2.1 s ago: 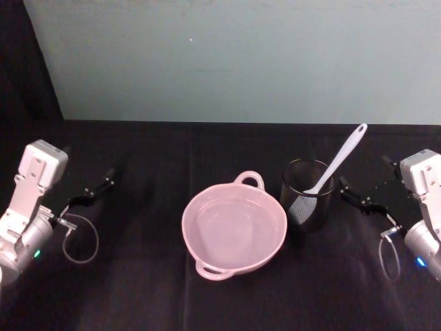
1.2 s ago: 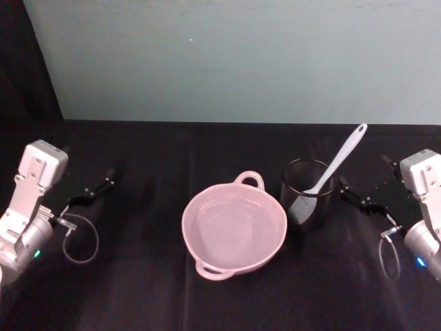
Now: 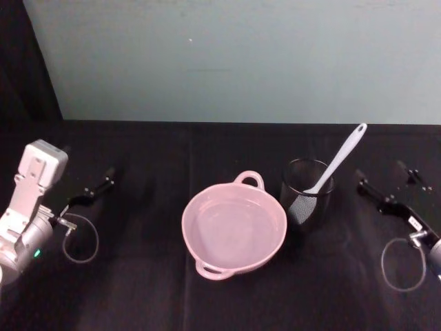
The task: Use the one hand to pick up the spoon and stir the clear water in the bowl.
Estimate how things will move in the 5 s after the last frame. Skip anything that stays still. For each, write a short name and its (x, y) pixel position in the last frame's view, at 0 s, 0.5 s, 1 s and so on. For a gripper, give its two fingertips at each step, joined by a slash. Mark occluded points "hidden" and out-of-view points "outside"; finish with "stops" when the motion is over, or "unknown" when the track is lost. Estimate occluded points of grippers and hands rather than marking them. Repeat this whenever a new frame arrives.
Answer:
light gray silicone spatula: (327, 174) (327, 174) (327, 174) (327, 174) (327, 174) (327, 174) (328, 174) (328, 173) (328, 144) (319, 109) (282, 99)
robot's right gripper: (356, 176)/(394, 167) (345, 163)/(374, 166) (334, 153)/(361, 158) (331, 149)/(357, 155) (332, 149)/(358, 155) (336, 150)/(353, 153) (343, 152)/(348, 153) (344, 151)/(348, 152) (339, 119)/(344, 118) (326, 83)/(331, 81) (283, 75)/(287, 72)

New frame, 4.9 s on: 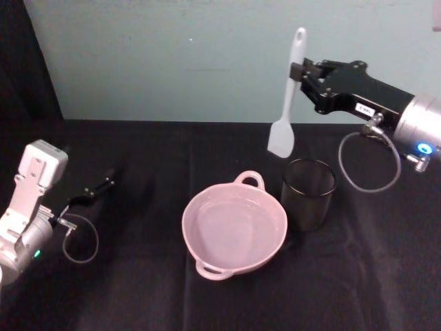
light gray silicone spatula: (289, 94) (252, 118) (235, 153) (229, 168) (223, 181) (221, 185) (221, 185) (221, 185) (215, 195) (205, 184) (232, 169)
robot's right gripper: (293, 73)/(297, 70) (255, 98)/(259, 94) (236, 136)/(239, 132) (230, 150)/(233, 146) (224, 165)/(226, 161) (222, 168)/(225, 163) (222, 168)/(224, 163) (222, 168)/(225, 164) (215, 181)/(217, 176) (204, 168)/(206, 164) (232, 150)/(235, 146)

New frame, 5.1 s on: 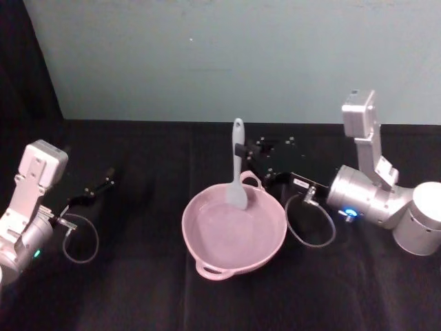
light gray silicone spatula: (237, 165) (241, 186) (245, 185) (249, 179) (247, 176) (225, 181) (213, 184) (240, 177) (242, 179) (207, 195) (230, 185)
robot's right gripper: (238, 150)/(241, 146) (247, 170)/(250, 165) (209, 181)/(211, 176) (223, 157)/(226, 153) (256, 163)/(259, 158) (227, 188)/(230, 182) (210, 164)/(213, 159) (244, 148)/(247, 144) (251, 168)/(254, 164) (206, 182)/(209, 177) (219, 154)/(223, 150)

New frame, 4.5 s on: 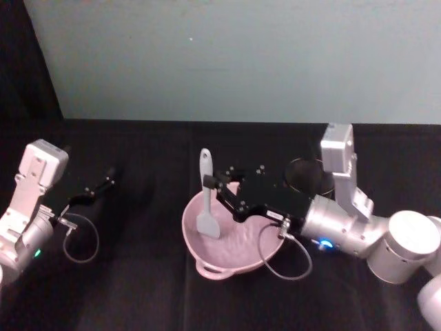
light gray silicone spatula: (207, 195) (230, 185) (253, 174) (255, 187) (223, 195) (214, 179) (245, 170) (242, 170) (229, 172) (216, 173) (248, 163)
robot's right gripper: (206, 182)/(209, 177) (219, 154)/(223, 150) (257, 153)/(261, 149) (258, 172)/(261, 168) (224, 183)/(227, 178) (206, 162)/(209, 158) (247, 150)/(251, 147) (255, 165)/(259, 161) (218, 178)/(222, 174) (215, 155)/(219, 151) (248, 145)/(252, 141)

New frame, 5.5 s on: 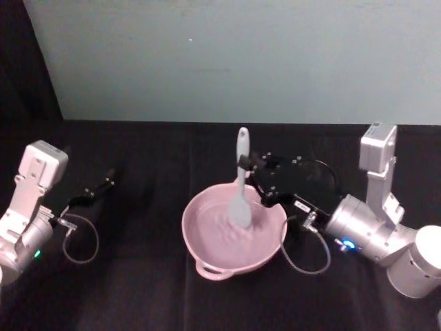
light gray silicone spatula: (241, 179) (207, 181) (218, 168) (249, 167) (231, 190) (219, 190) (209, 176) (234, 160) (268, 133) (293, 123) (310, 126)
robot's right gripper: (242, 161)/(245, 157) (206, 165)/(210, 160) (214, 150)/(218, 146) (248, 150)/(252, 146) (239, 174)/(243, 170) (203, 180)/(207, 175) (206, 157)/(209, 153) (233, 143)/(237, 139) (270, 108)/(274, 105) (321, 96)/(326, 94) (356, 101)/(360, 99)

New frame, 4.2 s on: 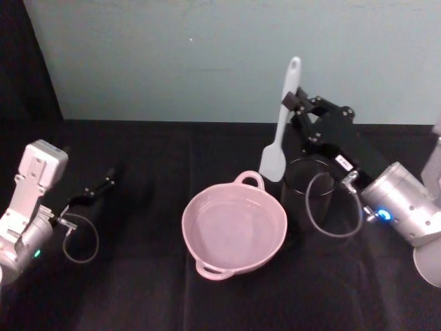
light gray silicone spatula: (283, 121) (299, 124) (316, 127) (329, 133) (324, 148) (320, 163) (322, 166) (325, 169) (326, 171) (326, 174) (329, 174)
robot's right gripper: (289, 99)/(293, 96) (340, 99)/(345, 97) (354, 101)/(359, 100) (340, 111)/(344, 111) (334, 128)/(338, 127) (331, 141)/(335, 141) (333, 148)/(337, 148) (339, 149)/(343, 149) (340, 151)/(344, 151) (335, 149)/(346, 150) (327, 149)/(352, 149)

